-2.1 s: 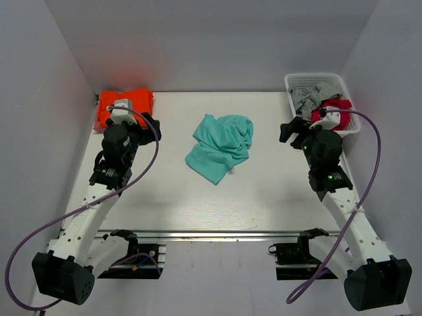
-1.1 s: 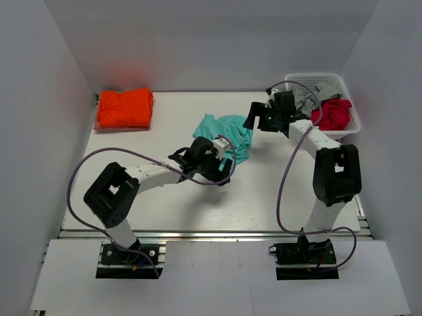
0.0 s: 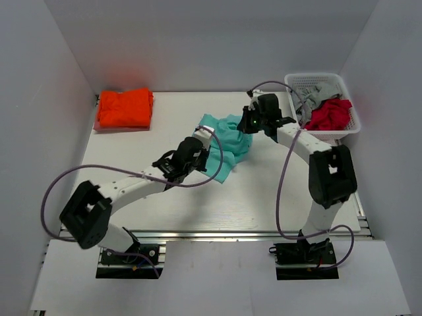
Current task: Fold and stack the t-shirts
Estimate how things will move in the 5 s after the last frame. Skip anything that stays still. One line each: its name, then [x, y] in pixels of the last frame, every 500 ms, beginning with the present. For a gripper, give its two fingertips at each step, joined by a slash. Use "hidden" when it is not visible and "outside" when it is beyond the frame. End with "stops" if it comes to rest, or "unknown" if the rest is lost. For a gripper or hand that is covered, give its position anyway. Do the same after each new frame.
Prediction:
teal t-shirt: [223, 145] [232, 140] [229, 140] [234, 140] [239, 135] [226, 127] [226, 155] [234, 169] [233, 157] stops
robot's left gripper: [207, 158]/[207, 158] [220, 169]/[234, 182] [228, 172]/[238, 180] [219, 171]/[219, 171] [179, 121]/[179, 121] [120, 108]/[120, 108] [121, 114]/[121, 114] [158, 137]/[158, 137] [157, 120]/[175, 116] [191, 123]/[210, 128] [243, 153]/[252, 170]
robot's right gripper: [238, 127]/[238, 127] [239, 121]/[239, 121] [241, 126]/[241, 126] [244, 126]/[244, 126] [265, 110]/[265, 110] [296, 103]/[296, 103] [279, 122]/[279, 122] [257, 140]/[257, 140] [247, 126]/[264, 127] [267, 125]/[286, 130] [282, 152]/[299, 163]

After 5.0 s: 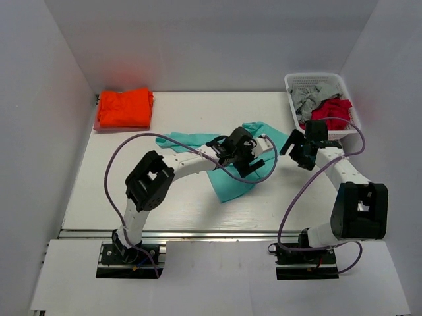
teal t-shirt: [233, 157] [233, 157] [233, 157] [232, 158] [233, 148] [236, 119] [225, 120] [227, 150] [221, 163] [217, 157] [217, 150]
robot's left gripper: [243, 153]/[251, 170] [243, 149]/[251, 163] [251, 145]/[251, 145] [247, 129]/[247, 129] [238, 117]/[238, 117] [169, 75]/[169, 75] [107, 86]/[107, 86] [114, 105]/[114, 105] [151, 132]/[151, 132] [158, 119]/[158, 119] [156, 112]/[175, 111]
robot's right gripper: [282, 154]/[299, 164] [280, 159]/[297, 169] [279, 162]/[294, 171] [271, 162]/[283, 169] [273, 156]/[273, 156] [310, 114]/[310, 114] [353, 101]/[353, 101] [361, 117]/[361, 117] [297, 137]/[297, 137] [286, 122]/[286, 122] [267, 114]/[285, 117]

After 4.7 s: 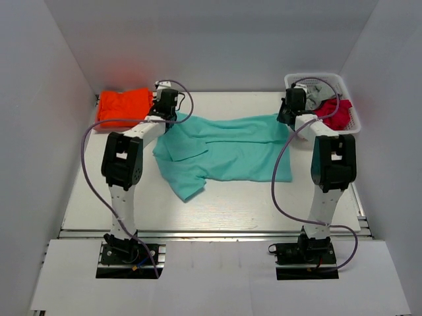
teal t-shirt: [217, 151] [217, 149] [217, 149] [218, 149] [220, 148] [218, 152] [222, 150] [222, 141] [211, 133] [203, 144] [209, 162]
robot's left gripper: [160, 113]/[166, 112] [157, 118]/[177, 117] [172, 194]/[191, 195] [169, 195]/[181, 195] [173, 180]/[173, 180] [165, 190]/[165, 190] [167, 186]/[167, 186] [159, 115]/[159, 115] [112, 63]/[112, 63] [62, 59]/[62, 59] [101, 59]/[101, 59]
robot's right gripper: [282, 117]/[284, 118] [264, 115]/[283, 119] [267, 140]/[285, 147] [271, 149]/[289, 156] [277, 171]/[292, 178] [281, 180]/[294, 186] [282, 178]/[282, 178] [300, 120]/[300, 120] [330, 88]/[330, 88] [353, 96]/[353, 96] [338, 102]/[338, 102]

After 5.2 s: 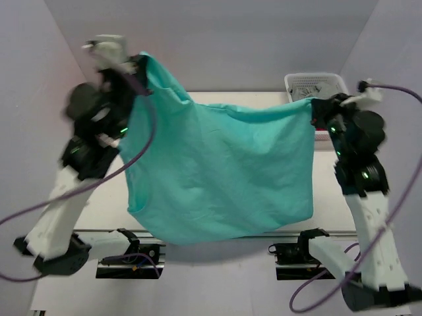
teal t-shirt: [214, 167] [217, 159] [218, 153] [218, 154] [219, 158] [219, 160] [219, 160] [219, 159] [216, 154] stops
robot's left gripper: [146, 53]/[146, 53] [169, 96]/[169, 96] [173, 95]/[173, 95] [165, 112]/[165, 112] [167, 143]/[167, 143] [167, 168]/[183, 166] [169, 141]/[187, 138] [171, 140]/[188, 135] [170, 126]/[187, 123] [164, 115]/[182, 114] [183, 142]/[197, 142]
robot's right gripper: [314, 99]/[314, 99] [281, 115]/[281, 115] [274, 105]/[274, 105] [279, 108]/[279, 108] [281, 113]/[281, 113] [280, 120]/[284, 121] [272, 115]/[284, 116] [254, 123]/[269, 125] [256, 124]/[271, 128] [256, 116]/[274, 118] [261, 145]/[280, 149]

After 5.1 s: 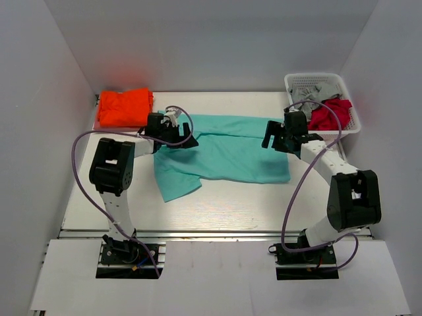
teal t-shirt: [215, 152] [215, 152] [215, 152] [215, 152] [215, 152] [215, 152] [215, 152] [217, 151] [221, 149] [220, 144] [220, 139]
robot's left gripper: [185, 144]/[198, 144] [182, 137]/[196, 137] [164, 151]/[182, 147] [156, 204]/[174, 198] [167, 199]/[167, 199] [169, 198]/[169, 198] [167, 197]/[167, 197] [167, 196]/[167, 196] [178, 158]/[178, 158] [171, 124]/[171, 124] [167, 119]/[167, 119]
robot's right gripper: [263, 144]/[282, 148] [267, 141]/[286, 145] [278, 151]/[296, 160] [279, 157]/[297, 167] [279, 165]/[297, 174] [278, 173]/[294, 182] [280, 180]/[288, 185] [283, 184]/[283, 184] [279, 170]/[279, 170] [281, 149]/[281, 149] [285, 138]/[285, 138]

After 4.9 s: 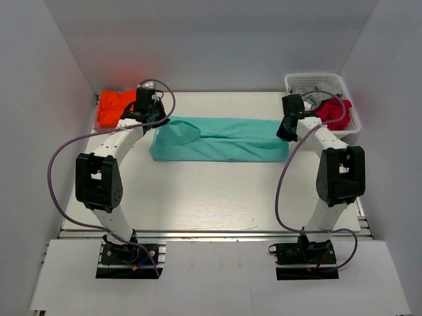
teal t-shirt: [220, 140] [219, 138] [219, 137] [219, 137] [221, 139] [224, 147] [220, 152] stops
robot's left gripper: [167, 120]/[167, 120] [169, 115]/[169, 115] [157, 117]/[174, 110] [170, 128]/[187, 123] [177, 125]/[192, 119] [207, 109]/[220, 105] [221, 108]/[233, 104] [217, 104]/[231, 101] [203, 86]/[221, 85] [180, 173]/[199, 173] [189, 203]/[205, 205]
robot's right gripper: [284, 139]/[284, 139] [283, 135]/[283, 135] [275, 125]/[287, 130] [259, 128]/[275, 133] [255, 138]/[272, 142] [223, 198]/[239, 194] [198, 222]/[206, 209] [200, 200]/[214, 188] [223, 182]/[242, 176] [242, 180]/[261, 179] [240, 200]/[257, 200]

